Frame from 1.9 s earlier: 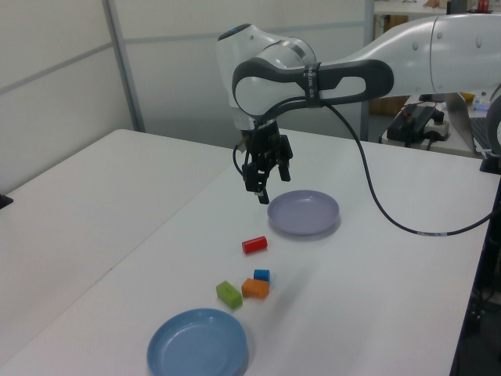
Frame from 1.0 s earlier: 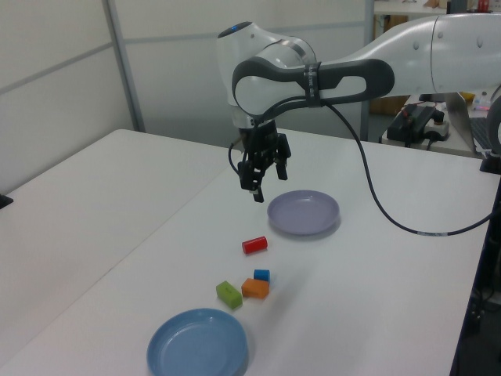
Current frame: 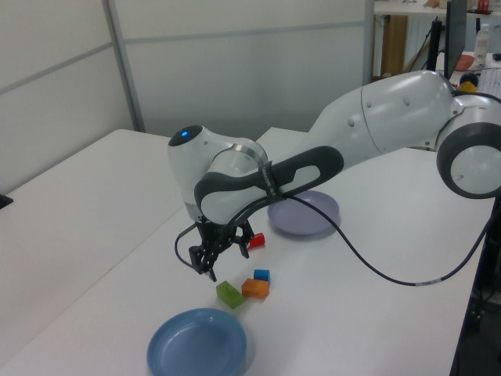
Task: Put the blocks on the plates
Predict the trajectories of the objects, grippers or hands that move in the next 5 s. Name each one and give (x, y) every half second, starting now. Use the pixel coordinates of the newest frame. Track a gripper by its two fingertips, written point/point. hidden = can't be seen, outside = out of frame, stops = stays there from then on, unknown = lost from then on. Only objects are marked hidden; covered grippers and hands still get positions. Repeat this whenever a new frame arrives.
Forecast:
green block: (229, 295) (229, 295) (231, 290) (224, 283) (206, 297) (205, 330) (208, 341) stops
gripper: (244, 258)/(214, 279) (242, 276)/(217, 296) (236, 286)/(226, 295) (226, 269)/(215, 277) (204, 295)/(193, 304) (205, 322)/(195, 333) (209, 328)/(194, 346) (227, 271)/(200, 301) (254, 249)/(243, 280) (260, 267)/(251, 296) (263, 274)/(256, 298)

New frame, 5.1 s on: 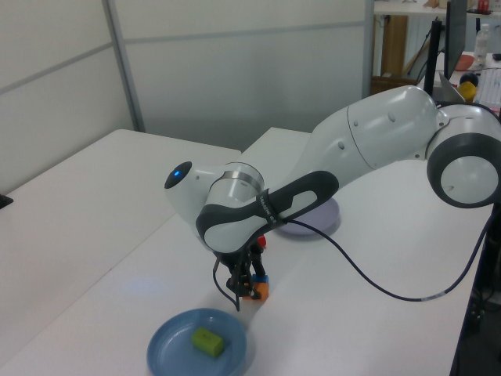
orange block: (255, 291) (255, 290) (255, 294) (251, 287) (228, 279) (190, 316) (194, 331) (187, 345) (182, 349) stops
small blue block: (260, 281) (260, 280) (286, 252) (290, 248) (290, 248) (290, 248) hidden hidden (290, 248) stops
gripper: (263, 276)/(257, 297) (262, 280)/(258, 296) (262, 288)/(257, 308) (261, 288)/(257, 300) (236, 270)/(230, 282) (192, 325)/(185, 340) (201, 335)/(195, 351) (204, 327)/(192, 356) (218, 271)/(196, 302) (258, 226)/(235, 250) (257, 233)/(235, 254)

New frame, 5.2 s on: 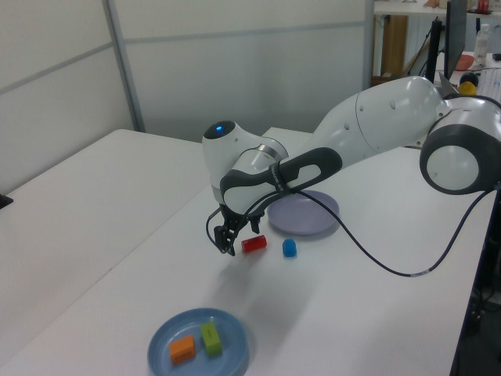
red cylinder block: (254, 244) (254, 244) (254, 244) (254, 244) (252, 236) (266, 215) (289, 207) (298, 210) stops
gripper: (256, 233)/(233, 253) (261, 231)/(239, 252) (263, 236)/(243, 256) (262, 239)/(246, 256) (262, 236)/(246, 253) (269, 207)/(252, 222) (309, 200)/(293, 214) (307, 203)/(287, 221) (303, 194)/(282, 212) (292, 214)/(286, 235) (285, 229)/(282, 251)

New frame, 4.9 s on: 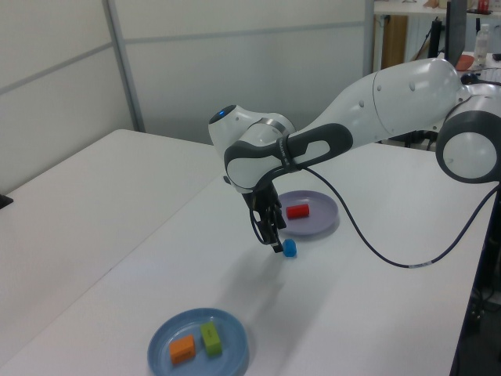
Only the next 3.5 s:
small blue block: (290, 248) (290, 248) (290, 248) (288, 243) (290, 224) (301, 212) (300, 219) (300, 220)
gripper: (283, 229)/(280, 250) (291, 234)/(290, 257) (295, 241)/(295, 260) (295, 246)/(294, 255) (297, 212)/(295, 221) (307, 213)/(305, 222) (306, 211)/(302, 225) (299, 184)/(290, 205)

